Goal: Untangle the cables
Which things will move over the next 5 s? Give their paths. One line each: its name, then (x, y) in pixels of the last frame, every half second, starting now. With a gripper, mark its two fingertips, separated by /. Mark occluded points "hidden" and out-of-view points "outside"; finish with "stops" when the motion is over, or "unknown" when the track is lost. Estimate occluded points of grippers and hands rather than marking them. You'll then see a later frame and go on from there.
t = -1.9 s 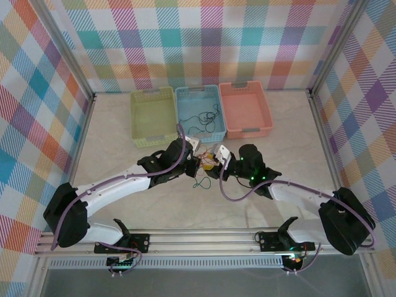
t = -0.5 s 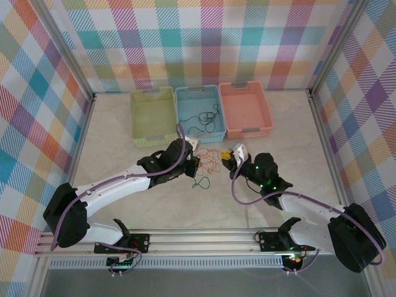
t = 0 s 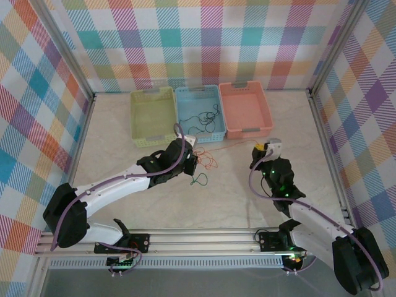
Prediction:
orange cable: (223, 153) (220, 152) (214, 150) (215, 153) (216, 160) (216, 167) (214, 171) (211, 172) (212, 172) (215, 168) (219, 162)
orange cable: (205, 159) (199, 156) (191, 152) (195, 154) (202, 160) (208, 166) (211, 170) (210, 173) (210, 173) (212, 170) (213, 165)
green cable: (198, 174) (194, 172) (187, 169) (191, 172) (196, 178) (200, 184) (202, 187) (202, 187) (203, 186) (203, 185) (203, 183)
robot's left gripper: (192, 157)/(193, 157) (186, 155)/(187, 155) (178, 152)/(179, 152) (183, 154)/(184, 155) (185, 156)/(186, 156) (197, 162)/(198, 163) (203, 167)/(204, 168) stops
robot's right gripper: (256, 145)/(256, 145) (261, 147)/(262, 148) (260, 150)/(261, 150) (249, 149)/(261, 149) (240, 150)/(252, 148) (229, 153)/(238, 147) (219, 163)/(225, 155) (215, 168)/(220, 159) (209, 166)/(215, 157) (214, 155)/(215, 155) (230, 148)/(230, 148)

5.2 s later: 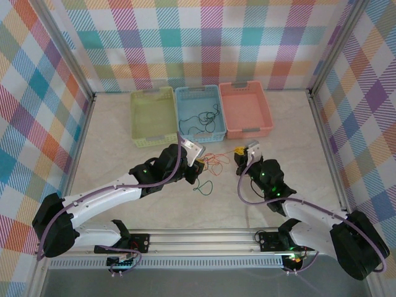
orange cable: (220, 160) (225, 158) (225, 162) (227, 161) (228, 162) (228, 162) (229, 163) (229, 163) (229, 162) (229, 161) (231, 159)
orange cable: (213, 163) (217, 160) (216, 165) (222, 163) (223, 165) (224, 165) (224, 165) (224, 165) (224, 165) (223, 164) (219, 163)
green cable: (203, 181) (207, 179) (204, 177) (210, 169) (211, 166) (208, 167) (206, 167) (205, 166) (205, 165) (203, 163) (197, 163)
robot's left gripper: (202, 163)/(203, 164) (206, 160)/(206, 160) (205, 167)/(208, 169) (201, 170)/(209, 175) (199, 167)/(209, 173) (198, 158)/(209, 162) (204, 158)/(215, 161) (206, 158)/(217, 161) (205, 154)/(217, 158) (202, 154)/(214, 159) (194, 153)/(205, 158)

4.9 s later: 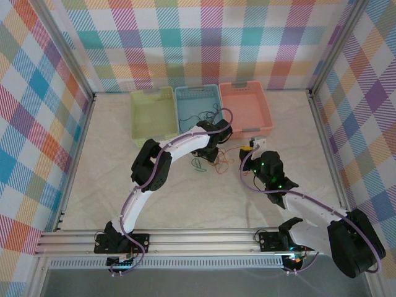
orange cable: (230, 159) (233, 158) (237, 157) (240, 157) (242, 158) (241, 159) (236, 161) (228, 164) (225, 163) stops
orange cable: (220, 163) (214, 163) (206, 165) (199, 165) (193, 164) (190, 161) (189, 158) (187, 156) (186, 155) (187, 156) (190, 159)
green cable: (199, 163) (190, 164) (184, 163) (178, 162) (173, 162) (171, 160) (171, 161) (171, 161) (171, 161) (172, 161) (176, 161)
robot's left gripper: (197, 153)/(207, 158) (188, 154)/(198, 160) (182, 153)/(192, 159) (176, 149)/(186, 155) (168, 147)/(178, 153) (165, 145)/(175, 150) (167, 144)/(177, 148) (169, 144)/(179, 148) (163, 144)/(174, 145) stops
robot's right gripper: (242, 148)/(242, 147) (252, 147)/(252, 147) (281, 150)/(281, 150) (297, 157)/(297, 158) (308, 160)/(309, 160) (314, 159)/(314, 160) (288, 154)/(295, 158) (252, 153)/(261, 153) (209, 157)/(216, 153) (194, 157)/(201, 153) (197, 157)/(197, 156)

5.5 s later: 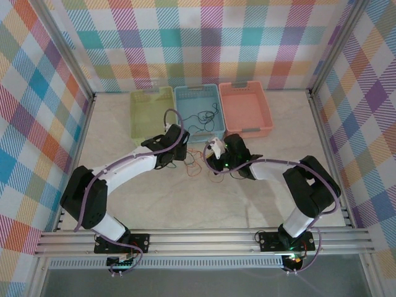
orange cable: (223, 166) (230, 165) (232, 165) (234, 164) (243, 164) (254, 162) (260, 156) (252, 151) (243, 132) (187, 64) (177, 67)
orange cable: (194, 163) (199, 163) (200, 163) (200, 161) (197, 158) (196, 156) (194, 155) (193, 155) (193, 154) (191, 153) (189, 153)
robot's left gripper: (168, 148)/(180, 149) (178, 151)/(192, 152) (181, 155)/(196, 157) (183, 155)/(194, 156) (178, 154)/(185, 154) (176, 153)/(182, 153) (174, 157)/(179, 157) (174, 155)/(179, 155) (168, 151)/(175, 150) (153, 150)/(159, 148) (156, 146)/(166, 142)
robot's right gripper: (204, 160)/(205, 160) (211, 157)/(211, 157) (213, 156)/(213, 155) (214, 156)/(215, 156) (215, 153)/(215, 153) (237, 146)/(238, 146) (260, 145)/(261, 145) (247, 137)/(248, 137) (226, 77)/(226, 77) (190, 19)/(190, 19) (180, 30)/(180, 30)

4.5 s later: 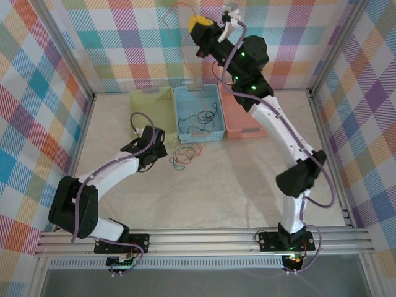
orange cable: (187, 64) (177, 67) (192, 85) (198, 92) (203, 102) (200, 116) (173, 102) (165, 85) (155, 66) (157, 59) (157, 57)
orange cable: (191, 153) (189, 153) (189, 153) (189, 153) (190, 153) (189, 153) (187, 153) (187, 153) (183, 153) (178, 154) (177, 155)
robot's left gripper: (153, 150)/(159, 148) (156, 146)/(166, 143) (180, 142)/(194, 145) (194, 134)/(207, 142) (203, 122)/(212, 127) (201, 122)/(201, 122) (164, 73)/(164, 73) (153, 53)/(153, 53) (143, 23)/(143, 23) (144, 14)/(144, 14) (144, 16)/(144, 16)
robot's right gripper: (190, 20)/(191, 20) (179, 29)/(180, 29) (202, 63)/(202, 63) (208, 69)/(209, 69) (216, 76)/(216, 76) (230, 91)/(237, 90) (231, 137)/(245, 136) (225, 151)/(236, 149) (221, 152)/(231, 151) (184, 161)/(194, 151) (165, 147)/(175, 137)

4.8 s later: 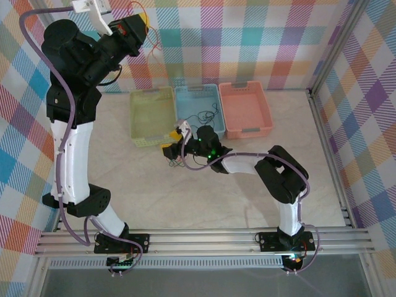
orange cable: (156, 54) (158, 61) (157, 68) (153, 99) (153, 118) stops
orange cable: (177, 155) (178, 155) (178, 155) (178, 155) (178, 155) (178, 155) (179, 155) (185, 158) (192, 161) (195, 164) (197, 167)
green cable: (176, 157) (176, 156) (176, 155) (176, 155) (176, 155) (176, 155) (176, 156) (180, 159) (185, 158) (188, 157) (190, 158)
robot's left gripper: (145, 15)/(146, 15) (149, 21)/(149, 21) (142, 32)/(143, 32) (147, 72)/(147, 72) (151, 108)/(156, 106) (146, 118)/(157, 111) (160, 158)/(172, 153) (169, 167)/(178, 163) (173, 164)/(174, 163) (175, 162)/(176, 161) (179, 164)/(180, 164)
robot's right gripper: (162, 146)/(170, 135) (184, 159)/(194, 148) (196, 168)/(206, 157) (196, 168)/(207, 157) (196, 168)/(206, 157) (196, 167)/(207, 156) (200, 161)/(212, 152) stops

